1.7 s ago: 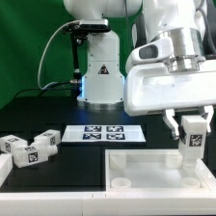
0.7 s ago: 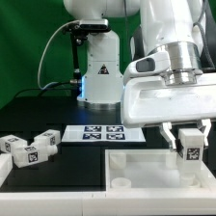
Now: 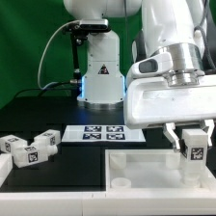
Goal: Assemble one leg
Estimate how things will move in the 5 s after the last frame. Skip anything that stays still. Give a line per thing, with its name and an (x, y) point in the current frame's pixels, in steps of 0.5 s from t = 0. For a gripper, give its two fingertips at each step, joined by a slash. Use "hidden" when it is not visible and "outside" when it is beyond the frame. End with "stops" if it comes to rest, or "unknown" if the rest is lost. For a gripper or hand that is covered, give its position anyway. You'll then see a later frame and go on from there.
white table leg with tags: (194, 156) (192, 160) (191, 163) (192, 163) stops
gripper: (184, 151)/(201, 149) (183, 153)/(200, 151) (182, 158)/(199, 156) (182, 159)/(199, 158) (178, 148)/(214, 142) (173, 154)/(212, 148) (183, 154)/(203, 152) (181, 156)/(200, 157) (187, 155)/(201, 160) (178, 155)/(209, 161) (174, 156)/outside

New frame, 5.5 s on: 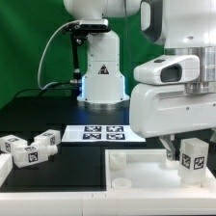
gripper: (178, 159)/(208, 154) (185, 158)/(202, 156) (182, 157)/(199, 160) (182, 155)/(193, 160) (179, 155)/outside (176, 158)/outside (185, 159)/(207, 157) (185, 158)/(204, 159) (185, 158)/(197, 162) (179, 154)/(210, 160) (171, 154)/(213, 156)

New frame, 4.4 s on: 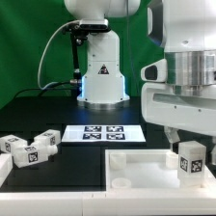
gripper: (181, 154)/(206, 162) (172, 153)/(213, 156) (172, 161)/(209, 157) (182, 160)/(200, 159) (180, 159)/(198, 162) (181, 158)/(192, 162) (180, 156)/(197, 161) (166, 156)/(207, 159) (173, 158)/(213, 156) (183, 157)/(202, 158) (182, 154)/(197, 157)

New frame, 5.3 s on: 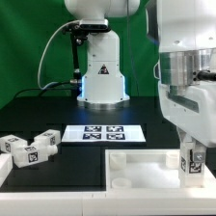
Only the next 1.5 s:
white table leg with tags: (192, 168) (193, 168) (187, 168) (186, 168)
white square tabletop: (155, 173) (155, 173) (152, 171) (151, 172)
gripper: (189, 154)/(196, 160) (191, 154)/(194, 160) (189, 154)/(186, 161) (192, 149)/(188, 160)

